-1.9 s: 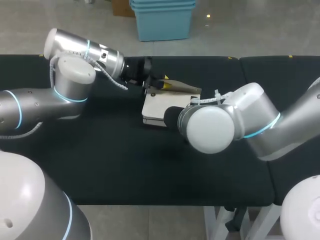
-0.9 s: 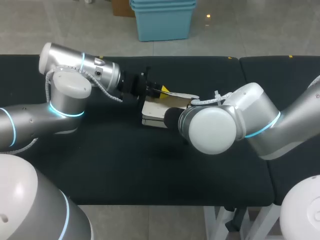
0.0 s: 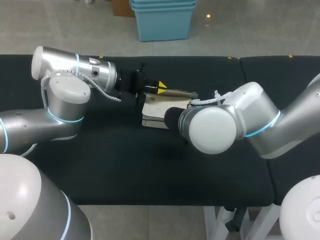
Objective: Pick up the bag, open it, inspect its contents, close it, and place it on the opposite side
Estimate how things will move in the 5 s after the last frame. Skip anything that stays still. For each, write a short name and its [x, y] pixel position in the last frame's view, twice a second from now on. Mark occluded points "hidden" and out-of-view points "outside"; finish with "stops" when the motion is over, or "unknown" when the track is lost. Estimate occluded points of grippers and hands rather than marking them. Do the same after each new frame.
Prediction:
robot's left gripper: [162, 88] [162, 99] [161, 104] [161, 104] [158, 96] [151, 86] [146, 87] [144, 88] [150, 83] [145, 83] [144, 86]
robot's right gripper: [186, 118] [186, 118] [186, 118] [186, 118] [187, 118] [186, 112] [197, 101] [200, 97] [200, 95] [213, 89] [214, 90]

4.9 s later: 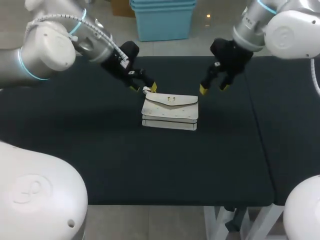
robot's left gripper: [144, 86] [139, 84] [144, 97] [141, 94] [145, 97] [148, 100] [148, 102] [147, 101] [144, 100] [143, 98] [134, 96]
robot's right gripper: [214, 89] [213, 94] [213, 96] [207, 99] [199, 101] [193, 104] [193, 107] [193, 107] [192, 107] [195, 106] [198, 108]

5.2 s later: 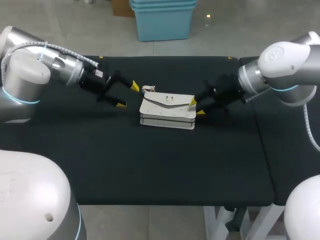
white flap handbag: [168, 110] [171, 108] [177, 105] [189, 100] [209, 92] [230, 84] [242, 79] [261, 70] [267, 65] stops
robot's left gripper: [129, 96] [122, 98] [119, 93] [117, 92] [97, 78] [88, 72] [83, 66] [78, 64] [76, 63] [76, 62] [72, 60]
robot's right gripper: [196, 109] [195, 110] [200, 106] [203, 104] [235, 90] [258, 82] [258, 81] [288, 71] [292, 62] [297, 61] [302, 49]

